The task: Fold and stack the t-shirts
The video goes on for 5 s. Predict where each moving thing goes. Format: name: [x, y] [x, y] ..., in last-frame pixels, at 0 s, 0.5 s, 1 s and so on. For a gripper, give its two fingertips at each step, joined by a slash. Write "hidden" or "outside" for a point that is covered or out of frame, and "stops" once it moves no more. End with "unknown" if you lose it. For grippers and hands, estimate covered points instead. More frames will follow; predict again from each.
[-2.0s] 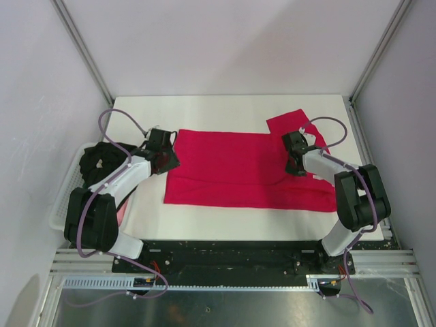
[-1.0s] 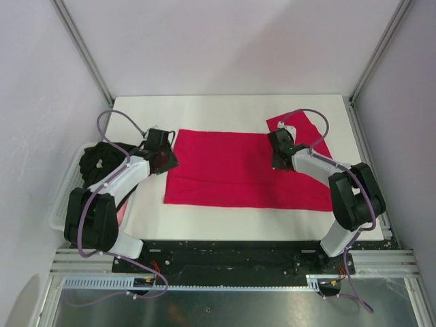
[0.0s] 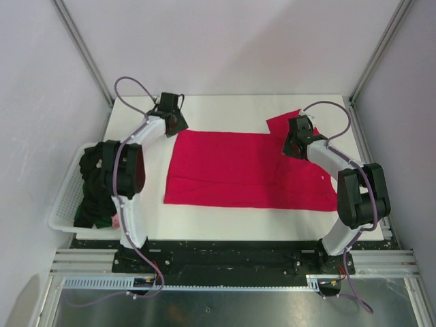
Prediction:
robot's left gripper: [175, 133]/[184, 128] [175, 128]/[181, 125] [176, 129]/[183, 125] [179, 129]/[184, 127] [181, 129]/[181, 129] [181, 130]/[181, 130] [181, 130]/[181, 130] [181, 130]/[181, 130] [178, 115]/[178, 115] [175, 125]/[175, 125] [166, 139]/[166, 139]
robot's right gripper: [287, 152]/[293, 154] [289, 147]/[296, 149] [291, 145]/[297, 147] [293, 139]/[299, 142] [295, 129]/[300, 132] [303, 113]/[308, 116] [304, 116]/[310, 119] [302, 119]/[303, 119] [306, 106]/[306, 106] [313, 114]/[313, 114] [315, 148]/[315, 148]

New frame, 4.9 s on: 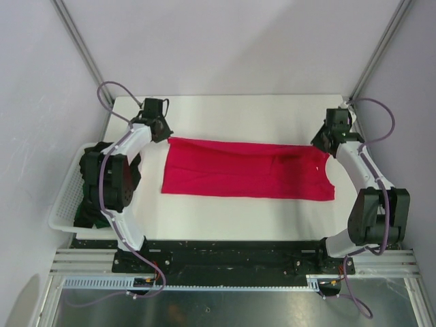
robot's left gripper: [166, 137]/[166, 137] [166, 150]/[166, 150] [165, 147]/[165, 147] [164, 157]/[165, 156] [161, 160]/[169, 156] [166, 160]/[172, 156] [168, 162]/[171, 160] [170, 153]/[170, 153] [167, 150]/[167, 150] [167, 159]/[167, 159] [164, 160]/[169, 158]
robot's right gripper: [316, 144]/[316, 144] [312, 159]/[312, 159] [319, 152]/[319, 152] [317, 170]/[317, 170] [315, 168]/[315, 168] [312, 168]/[312, 168] [311, 168]/[311, 168] [311, 166]/[311, 166] [315, 164]/[315, 164] [317, 170]/[317, 170] [311, 179]/[314, 181]

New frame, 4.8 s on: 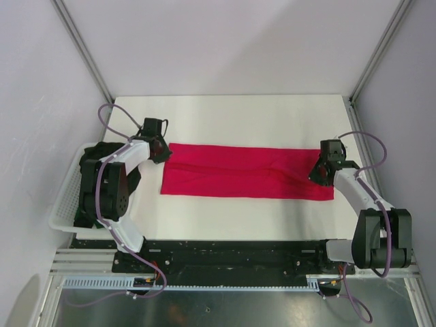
robot's left gripper: [167, 159]/[167, 159] [162, 160]/[171, 155] [164, 158]/[175, 154] [167, 162]/[177, 157] [169, 163]/[179, 159] [172, 163]/[182, 159] [177, 164]/[187, 161] [216, 173]/[226, 173] [260, 177]/[270, 179] [267, 185]/[276, 187] [272, 187]/[278, 189]
robot's right gripper: [313, 180]/[313, 180] [303, 167]/[310, 170] [288, 157]/[295, 159] [286, 159]/[291, 160] [283, 163]/[283, 163] [278, 181]/[281, 182] [294, 163]/[302, 167] [305, 171]/[311, 174] [300, 186]/[305, 188] [304, 184]/[309, 187] [304, 184]/[309, 186]

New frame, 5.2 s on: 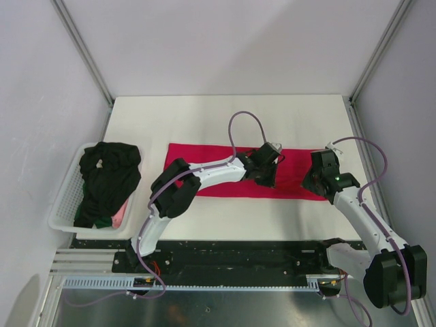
red t-shirt: [249, 172] [249, 173] [249, 173] [248, 171] [245, 160] [237, 148] [240, 147] [262, 164] stops
robot's left gripper: [274, 187]/[274, 187] [260, 186]/[262, 187] [242, 181]/[250, 182] [219, 174]/[226, 173] [202, 169]/[209, 169] [197, 180]/[202, 180] [216, 188]/[220, 189] [266, 207]/[271, 208] [250, 203]/[257, 205] [215, 204]/[222, 205] [214, 207]/[222, 208]
robot's right gripper: [304, 184]/[309, 187] [304, 185]/[309, 188] [300, 195]/[304, 198] [303, 197]/[307, 201] [300, 161]/[303, 164] [287, 133]/[292, 136] [304, 122]/[311, 126] [300, 141]/[307, 145] [292, 161]/[300, 165] [280, 217]/[288, 220] [273, 231]/[280, 235]

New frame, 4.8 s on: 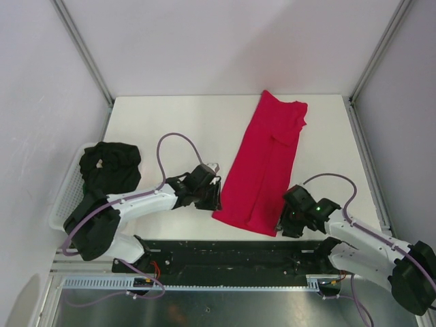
red t-shirt: [263, 166] [263, 166] [263, 166] [267, 162] [270, 153] [270, 146] stops
robot's left gripper: [213, 207]/[221, 208] [215, 210]/[221, 211] [218, 215]/[219, 215] [223, 218]/[223, 218] [252, 165]/[252, 165] [253, 146]/[253, 146] [252, 140]/[252, 140] [243, 140]/[253, 138] [244, 143]/[244, 143] [239, 163]/[239, 163] [238, 159]/[238, 159]
robot's right gripper: [275, 230]/[282, 234] [272, 232]/[278, 235] [272, 232]/[274, 233] [279, 233]/[279, 233] [289, 182]/[289, 182] [291, 160]/[291, 160] [295, 152]/[295, 152] [293, 146]/[297, 149] [285, 148]/[289, 150] [287, 149]/[291, 152] [284, 147]/[288, 149]

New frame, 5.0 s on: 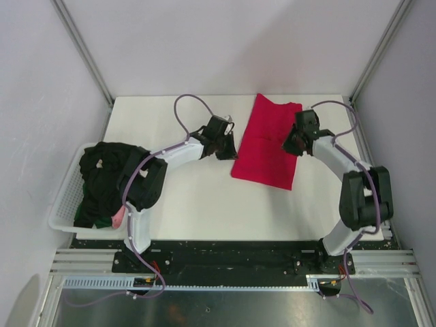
red t-shirt: [269, 143] [269, 143] [269, 143] [269, 143] [269, 143] [269, 143] [269, 143] [247, 164] [244, 169] stops
robot's left gripper: [238, 158]/[238, 158] [238, 173]/[238, 173] [231, 171]/[234, 171] [227, 171]/[232, 171] [227, 175]/[232, 174] [230, 175]/[235, 175] [234, 174]/[234, 174] [210, 197]/[210, 197] [213, 212]/[213, 212] stops
robot's right gripper: [283, 149]/[287, 151] [285, 191]/[289, 193] [289, 185]/[293, 188] [291, 189]/[295, 191] [293, 186]/[296, 187] [292, 186]/[295, 188] [292, 186]/[295, 188] [280, 193]/[284, 195] [276, 222]/[281, 223] [274, 217]/[280, 219] [273, 215]/[278, 217]

